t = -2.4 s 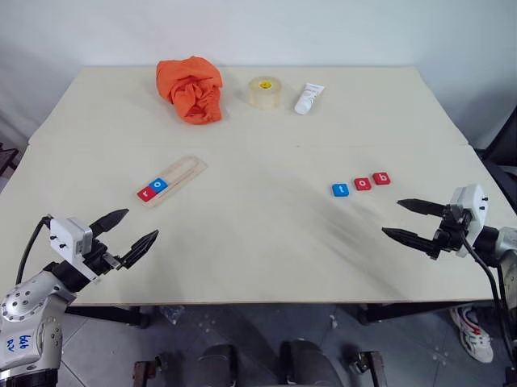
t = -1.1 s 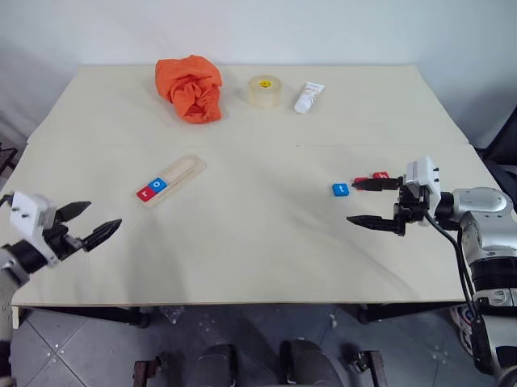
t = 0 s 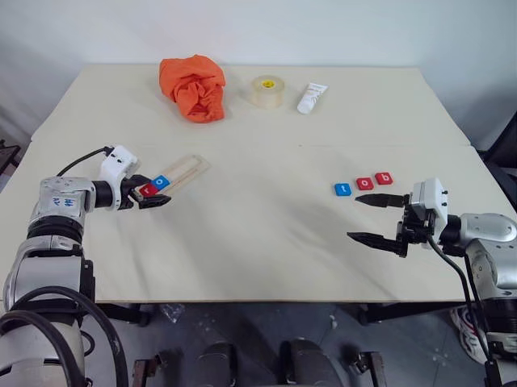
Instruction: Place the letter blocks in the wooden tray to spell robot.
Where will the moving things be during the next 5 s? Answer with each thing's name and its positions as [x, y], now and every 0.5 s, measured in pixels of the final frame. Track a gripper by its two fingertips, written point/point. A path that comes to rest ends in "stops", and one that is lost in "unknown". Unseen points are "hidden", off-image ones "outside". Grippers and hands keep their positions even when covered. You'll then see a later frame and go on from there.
wooden tray: [174, 180] [174, 179] [171, 180] [171, 179] [174, 179] [183, 180] [231, 192] [298, 219] [308, 235] [300, 246] [300, 246]
red letter r block: [149, 190] [146, 189] [146, 189] [148, 189] [151, 189] [159, 190] [203, 197] [267, 217] [275, 231] [267, 239] [267, 239]
blue letter o block: [160, 182] [159, 182] [159, 183] [160, 182] [163, 182] [171, 183] [217, 193] [283, 217] [292, 231] [283, 241] [283, 241]
left gripper: [152, 181]/[171, 198] [151, 179]/[170, 198] [148, 176]/[168, 196] [148, 177]/[168, 197] [150, 180]/[170, 197] [158, 182]/[176, 198] [207, 187]/[217, 210] [274, 206]/[278, 234] [283, 219]/[286, 248] [273, 227]/[278, 260] [245, 221]/[250, 256]
right gripper: [355, 198]/[347, 234] [355, 198]/[347, 234] [354, 196]/[347, 231] [352, 193]/[345, 229] [352, 192]/[344, 228] [353, 191]/[344, 226] [355, 193]/[347, 229] [363, 208]/[355, 244] [374, 212]/[364, 248] [375, 206]/[364, 242] [389, 199]/[372, 228]

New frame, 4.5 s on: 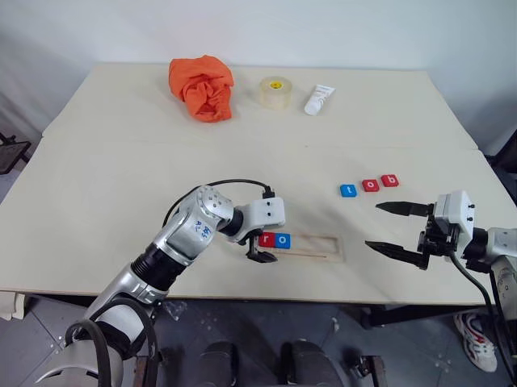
red letter b block: [389, 180] [389, 180] [389, 180] [389, 180] [387, 179] [384, 178] [381, 177] [381, 177] [381, 177] [387, 177] [381, 224]
left gripper: [273, 227]/[278, 260] [245, 221]/[250, 256] [217, 214]/[223, 252] [209, 212]/[214, 251] [213, 209]/[217, 247] [219, 213]/[221, 252] [222, 217]/[223, 257] [221, 216]/[224, 255] [221, 214]/[224, 254] [221, 214]/[225, 254] [225, 221]/[227, 261]
right gripper: [375, 206]/[364, 242] [389, 199]/[372, 228] [403, 192]/[380, 214] [418, 192]/[390, 209] [424, 197]/[394, 212] [411, 179]/[381, 188] [397, 168]/[368, 173] [397, 167]/[367, 171] [401, 174]/[371, 176] [398, 176]/[379, 178] [392, 224]/[372, 226]

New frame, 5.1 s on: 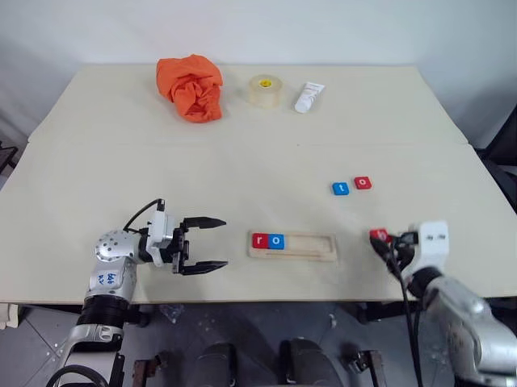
red letter b block: [380, 235] [368, 244] [369, 245] [369, 245] [369, 245] [353, 237] [322, 239] [303, 242] [296, 239] stops
right gripper: [390, 236]/[370, 238] [379, 244]/[359, 245] [376, 235]/[344, 248] [373, 228]/[355, 250] [370, 231]/[366, 255] [356, 229]/[353, 247] [325, 231]/[321, 249] [305, 234]/[304, 252] [297, 231]/[296, 248] [296, 223]/[296, 259] [320, 214]/[315, 248]

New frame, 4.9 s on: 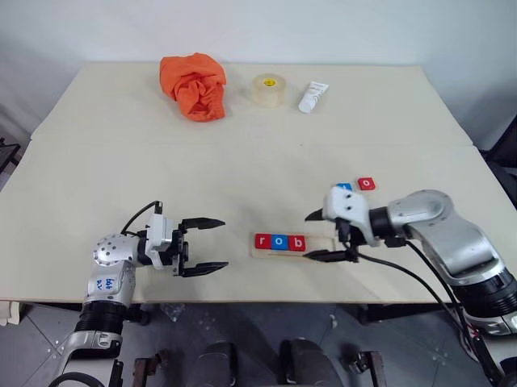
red letter o block: [364, 183] [364, 183] [364, 183] [364, 183] [364, 183] [364, 183] [367, 183] [367, 213] [367, 243] [359, 247] [359, 247]
left gripper: [225, 223]/[229, 263] [225, 217]/[227, 257] [224, 213]/[226, 252] [224, 212]/[226, 251] [225, 212]/[227, 251] [224, 220]/[225, 260] [223, 222]/[225, 262] [225, 216]/[226, 256] stops
right gripper: [305, 219]/[303, 256] [383, 195]/[362, 219] [408, 198]/[383, 218] [414, 192]/[386, 211] [388, 168]/[359, 177] [377, 174]/[351, 176] [376, 181]/[356, 182] [376, 210]/[356, 211] [377, 239]/[355, 240] [371, 220]/[339, 239] [362, 227]/[356, 260]

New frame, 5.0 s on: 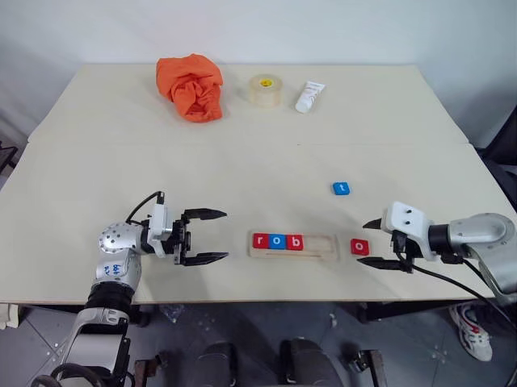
red letter o block: [359, 247] [359, 247] [327, 246] [312, 242] stops
left gripper: [227, 214]/[229, 253] [227, 223]/[228, 264] [229, 219]/[230, 260] [230, 219]/[231, 260] [231, 220]/[231, 261] [230, 218]/[231, 259] [230, 218]/[231, 259] [229, 218]/[231, 259] [231, 217]/[232, 258] [230, 217]/[232, 258] [230, 212]/[231, 253]
right gripper: [362, 227]/[356, 260] [359, 239]/[357, 256] [326, 236]/[326, 255] [311, 232]/[312, 251] [310, 226]/[312, 258] [325, 235]/[326, 245] [323, 238]/[323, 241] [317, 238]/[317, 242] [350, 213]/[343, 233] [389, 202]/[370, 226] [363, 183]/[337, 196]

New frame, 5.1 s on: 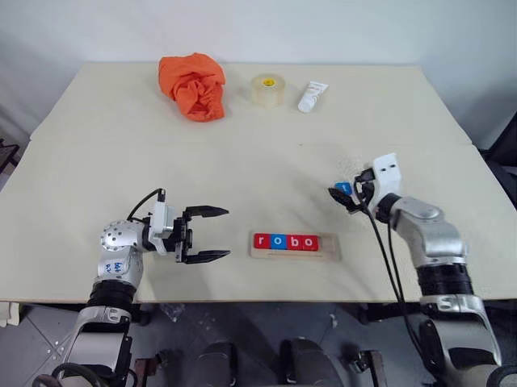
blue letter t block: [343, 189] [347, 188] [356, 195] [369, 241] [366, 248] [366, 248] [366, 248] [358, 236] [330, 241] stops
left gripper: [229, 211]/[230, 252] [227, 214]/[229, 255] [228, 212]/[229, 252] [230, 212]/[231, 252] [230, 212]/[231, 252] [229, 218]/[230, 258] [225, 222]/[225, 263] [210, 223]/[208, 266] [215, 226]/[212, 268] [217, 228]/[215, 270] [219, 230]/[217, 273]
right gripper: [355, 179]/[328, 189] [354, 182]/[332, 186] [364, 190]/[343, 192] [377, 235]/[356, 237] [378, 227]/[347, 241] [374, 231]/[358, 254] [368, 237]/[367, 264] [362, 229]/[360, 246] [333, 232]/[332, 251] [332, 228]/[332, 254] [331, 224]/[332, 257]

